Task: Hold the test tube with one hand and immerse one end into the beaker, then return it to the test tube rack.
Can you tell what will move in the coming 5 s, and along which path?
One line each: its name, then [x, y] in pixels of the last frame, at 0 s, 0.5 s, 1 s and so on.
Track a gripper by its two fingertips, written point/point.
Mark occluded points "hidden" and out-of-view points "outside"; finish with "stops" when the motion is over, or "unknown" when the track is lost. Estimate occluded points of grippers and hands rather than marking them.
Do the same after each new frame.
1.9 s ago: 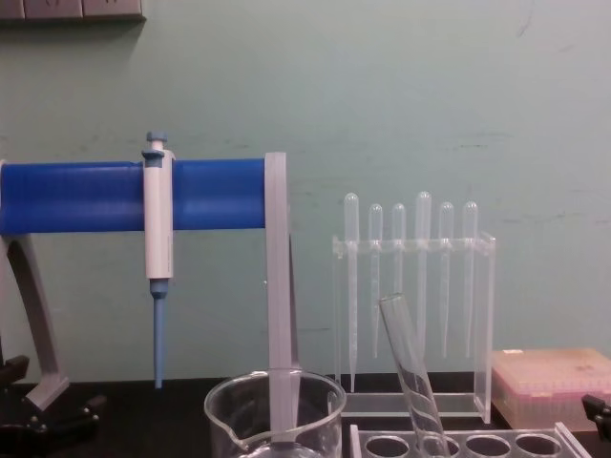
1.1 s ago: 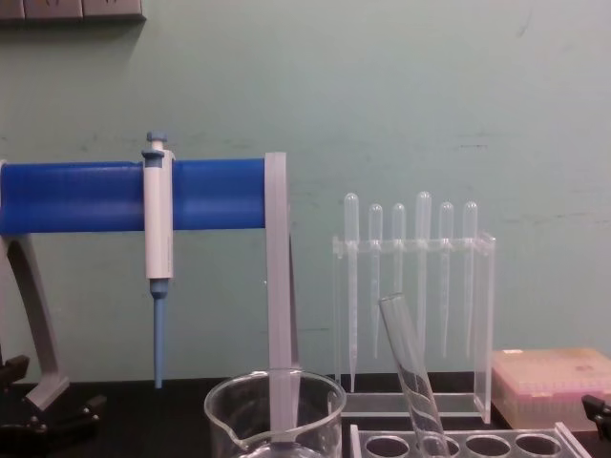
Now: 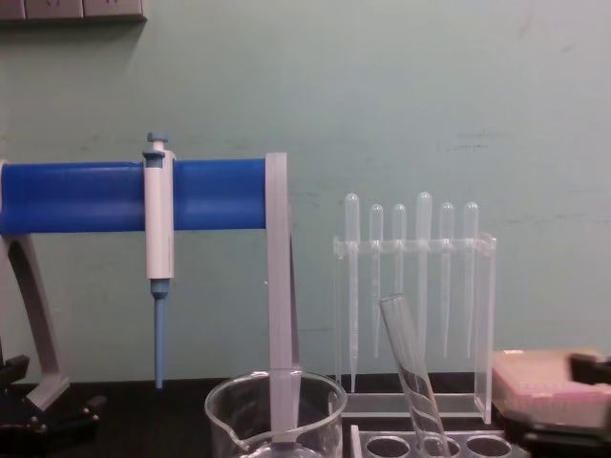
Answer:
glass test tube: [427, 422] [427, 422] [427, 422] [429, 398] [433, 337] [438, 281] stops
robot's right gripper: [513, 426]/[575, 368] [390, 403]/[447, 350] [362, 393]/[410, 345] [385, 372]/[409, 350] [397, 305]/[411, 295] [414, 215]/[429, 210] stops

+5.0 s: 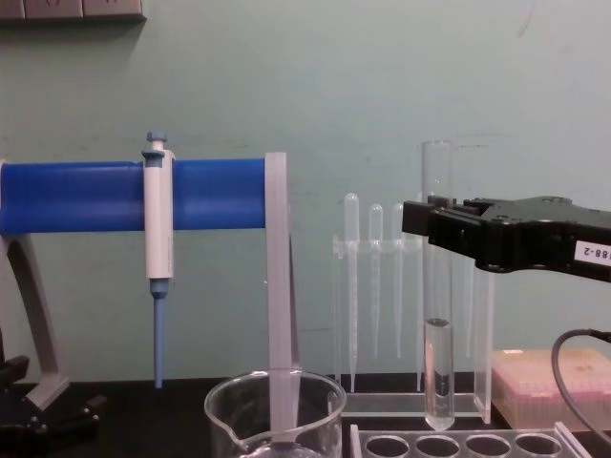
glass test tube: [438, 285] [438, 285] [438, 285] [438, 285] [438, 285] [438, 285] [431, 276] [387, 245] [304, 278] [266, 351] [263, 395]
robot's right gripper: [413, 219]/[428, 214] [413, 219]/[428, 214] [413, 219]/[428, 214] [413, 219]/[428, 214] [413, 219]/[428, 214] [413, 219]/[428, 214] [413, 219]/[428, 214] [352, 162]/[368, 157] [248, 189]/[264, 184] [237, 297]/[254, 290] [237, 338]/[253, 330]

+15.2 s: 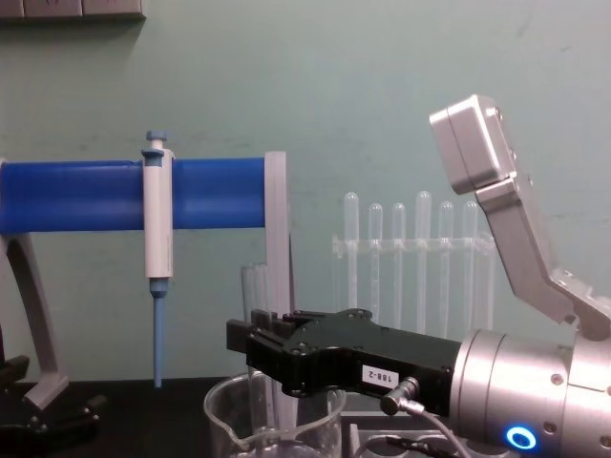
glass test tube: [264, 395] [264, 378] [286, 293] [381, 239] [470, 312] [440, 343] [427, 392] [428, 417] stops
robot's right gripper: [237, 334]/[253, 326] [237, 334]/[253, 326] [248, 222]/[265, 215] [371, 160]/[388, 156] [447, 248]/[463, 242] [415, 274]/[430, 267] [391, 330]/[406, 321] [383, 365]/[407, 348] [453, 427]/[515, 387] outside outside

